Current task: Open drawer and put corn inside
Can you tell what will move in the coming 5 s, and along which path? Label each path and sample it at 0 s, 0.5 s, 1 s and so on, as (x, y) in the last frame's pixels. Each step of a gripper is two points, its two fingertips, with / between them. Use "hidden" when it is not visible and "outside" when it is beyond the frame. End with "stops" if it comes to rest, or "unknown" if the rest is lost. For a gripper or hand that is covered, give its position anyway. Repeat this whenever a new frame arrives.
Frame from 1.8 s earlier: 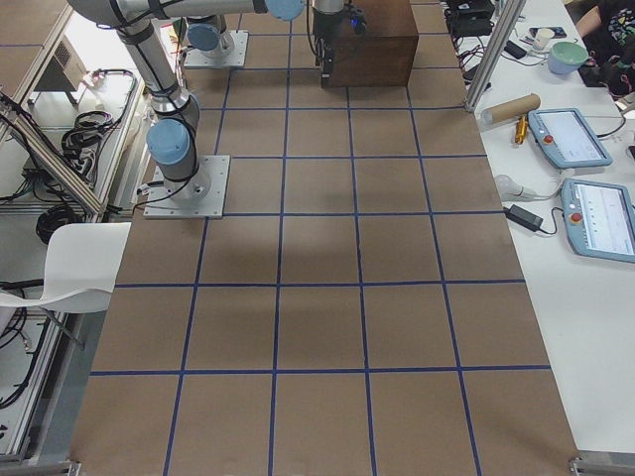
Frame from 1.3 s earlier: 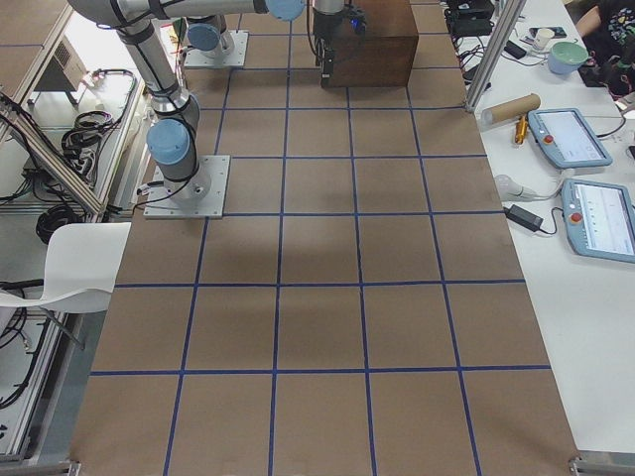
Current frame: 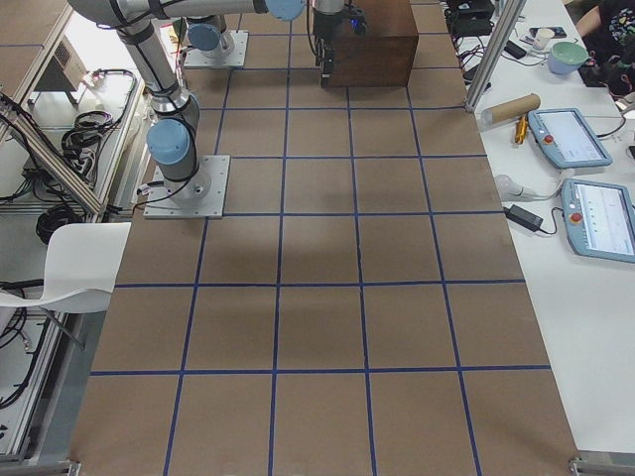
robot's left gripper: outside outside outside outside outside outside outside outside/(360, 2) (360, 8)/(361, 9) (361, 10)/(362, 12) (360, 15)/(361, 17)

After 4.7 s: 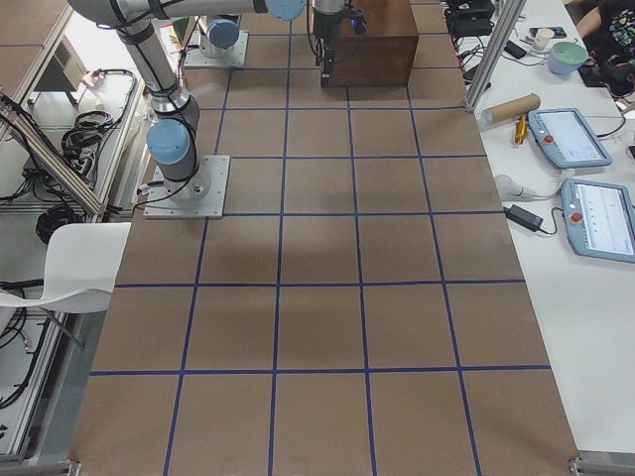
robot's left gripper: (361, 12)/(361, 14) (360, 16)/(361, 18) (360, 18)/(360, 19) (358, 17)/(360, 18) (356, 14)/(358, 16) (354, 10)/(356, 11) (352, 6)/(355, 9) (351, 3)/(353, 6) (350, 2)/(353, 4) outside/(351, 2) outside

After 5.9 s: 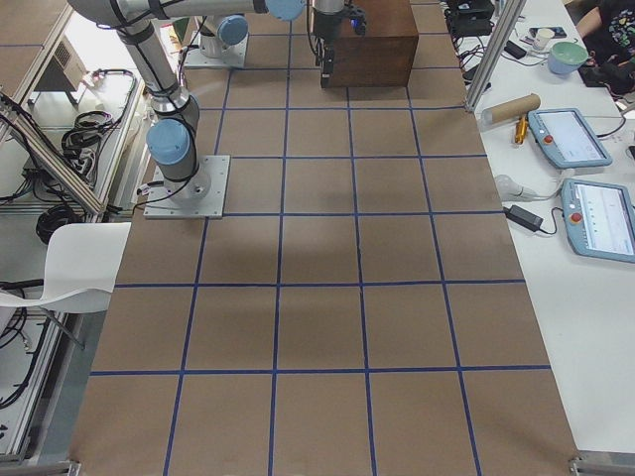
robot's left gripper: outside outside outside outside/(341, 3) (337, 0)/(340, 8) (337, 3)/(340, 11) (336, 5)/(339, 13) (337, 6)/(339, 13) (338, 10)/(338, 11) stops

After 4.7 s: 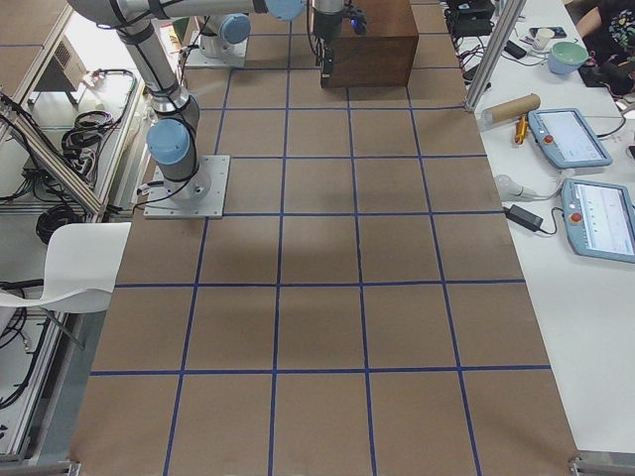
robot's left gripper: (338, 9)/(339, 10) (340, 1)/(340, 1) outside outside outside outside/(362, 0) outside outside outside outside outside

